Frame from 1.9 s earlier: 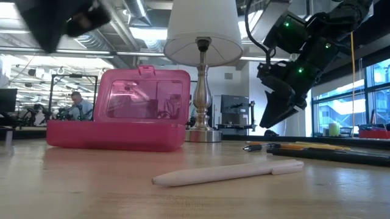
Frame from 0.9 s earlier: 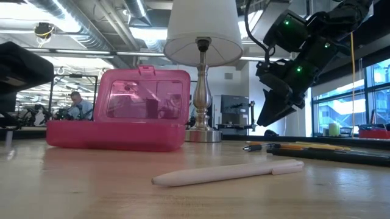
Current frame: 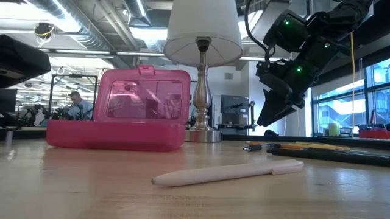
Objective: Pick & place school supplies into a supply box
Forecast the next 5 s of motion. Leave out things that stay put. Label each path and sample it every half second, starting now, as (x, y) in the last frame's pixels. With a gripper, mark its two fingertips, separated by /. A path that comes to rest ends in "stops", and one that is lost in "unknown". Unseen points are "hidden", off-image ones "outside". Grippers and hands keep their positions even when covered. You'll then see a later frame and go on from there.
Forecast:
thin pale pink pencil: hidden hidden (58, 83) (93, 98) (122, 109) hidden hidden hidden hidden hidden hidden
robot's left gripper: outside outside (117, 78)/(116, 78) (176, 84)/(176, 84) (163, 111)/(164, 111) (157, 124)/(157, 124) (163, 120)/(163, 120) (169, 98)/(169, 98) (170, 61)/(169, 60) (170, 55)/(170, 53) (170, 56)/(170, 53)
robot's right gripper: (258, 123)/(262, 124) (258, 123)/(262, 124) (257, 123)/(262, 124) (257, 123)/(262, 124) (258, 123)/(262, 124) (258, 123)/(263, 124) (260, 124)/(264, 125) (297, 128)/(301, 127) (299, 130)/(303, 128) (300, 137)/(304, 136) (302, 145)/(307, 143)

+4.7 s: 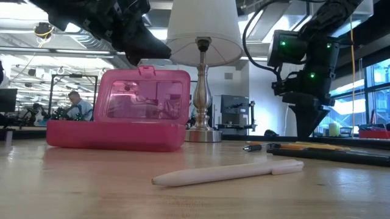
yellow-handled scissors: (338, 148) (339, 148) (340, 148) (338, 146) (301, 123) (257, 96) hidden hidden hidden (200, 3) (201, 2)
robot's left gripper: (170, 55)/(170, 53) (170, 56)/(169, 54) (170, 57)/(169, 54) (170, 57)/(169, 54) (170, 57)/(169, 54) (171, 59)/(171, 57) (188, 58)/(187, 56) outside outside outside outside
robot's right gripper: (299, 138)/(304, 136) (304, 150)/(308, 147) (305, 151)/(308, 149) (306, 147)/(308, 146) (274, 119)/(276, 119) (207, 40)/(206, 43) outside outside outside outside outside

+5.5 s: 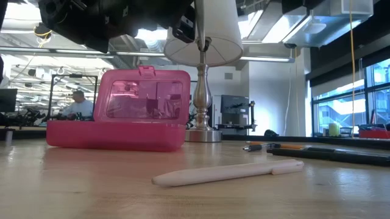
yellow-handled scissors: (200, 2) (201, 2) (193, 21) (180, 43) (147, 77) (124, 104) (121, 116) hidden hidden hidden hidden
robot's left gripper: outside outside outside (166, 70)/(165, 68) (131, 90)/(131, 89) (109, 117)/(109, 116) (108, 128)/(107, 127) (109, 128)/(107, 127) (122, 115)/(121, 113) (167, 65)/(166, 63) (173, 58)/(171, 56)
robot's right gripper: outside outside outside (264, 63)/(259, 71) (259, 76)/(256, 79) (263, 94)/(261, 96) (262, 93)/(259, 95) (262, 93)/(260, 95) (270, 105)/(273, 106) (277, 113)/(281, 113) (265, 112)/(271, 112)

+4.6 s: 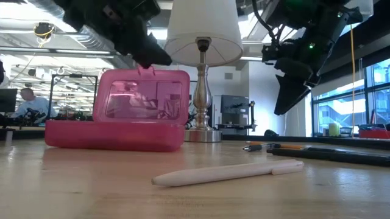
orange pencil with eraser: (281, 145) (281, 145) (281, 145) (281, 145) (281, 145) (281, 145) (281, 145) (281, 145) (276, 145) (274, 145) (272, 145)
clear pen with black grip: (288, 148) (288, 148) (288, 148) (288, 148) (288, 148) (288, 148) (288, 148) (288, 148) (288, 148) (288, 148) (275, 147)
robot's right gripper: (275, 113)/(280, 112) (265, 112)/(271, 112) (265, 113)/(272, 114) (259, 118)/(265, 118) (260, 134)/(267, 134) (267, 151)/(273, 149) (275, 153)/(279, 152) (280, 153)/(282, 152) (280, 153)/(282, 152) (279, 149)/(280, 148) (275, 143)/(275, 143)

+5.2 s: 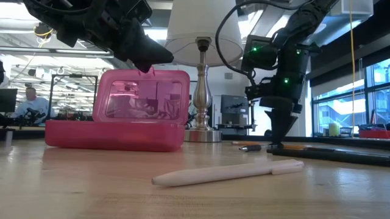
orange pencil with eraser: (272, 145) (271, 146) (269, 147) (270, 150) (274, 156) (270, 157) (265, 157) (261, 158) (256, 158) (254, 158) (253, 158)
clear pen with black grip: (268, 147) (265, 147) (257, 148) (258, 150) (272, 158) stops
robot's left gripper: (173, 59)/(171, 58) (183, 67)/(182, 65) (211, 88)/(210, 87) (194, 90)/(195, 88) (200, 142)/(202, 143) (209, 143)/(212, 144) (199, 94)/(201, 93) (175, 94)/(177, 93) (193, 134)/(196, 135) (194, 133)/(203, 135) (192, 152)/(202, 157)
robot's right gripper: (274, 144)/(275, 144) (283, 154)/(283, 154) (285, 157)/(284, 156) (286, 159)/(284, 158) (299, 160)/(295, 159) (291, 170)/(288, 168) (289, 169)/(285, 167) (283, 166)/(280, 165) (279, 164)/(275, 162) (274, 160)/(270, 159) (273, 159)/(270, 158)

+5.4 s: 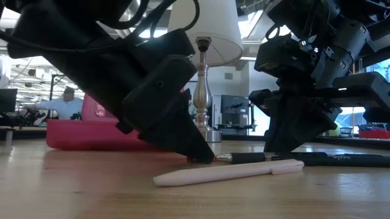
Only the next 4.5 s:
orange pencil with eraser: (252, 158) (251, 157) (250, 157) (246, 157) (250, 149) (229, 110) (170, 85) (127, 112) hidden hidden
robot's left gripper: (199, 158)/(208, 162) (198, 166)/(201, 168) (197, 169)/(198, 169) (198, 157)/(199, 158) (204, 151)/(204, 151) (200, 99)/(200, 99) (136, 81)/(136, 81) (95, 109)/(96, 109) (83, 122)/(83, 123) (89, 112)/(91, 114)
robot's right gripper: (274, 159)/(270, 158) (274, 159)/(270, 158) (275, 157)/(264, 153) (279, 91)/(267, 93) (289, 86)/(278, 88) (292, 70)/(282, 74) (296, 38)/(287, 45) (293, 68)/(286, 73) (288, 60)/(282, 66) (291, 59)/(283, 65)

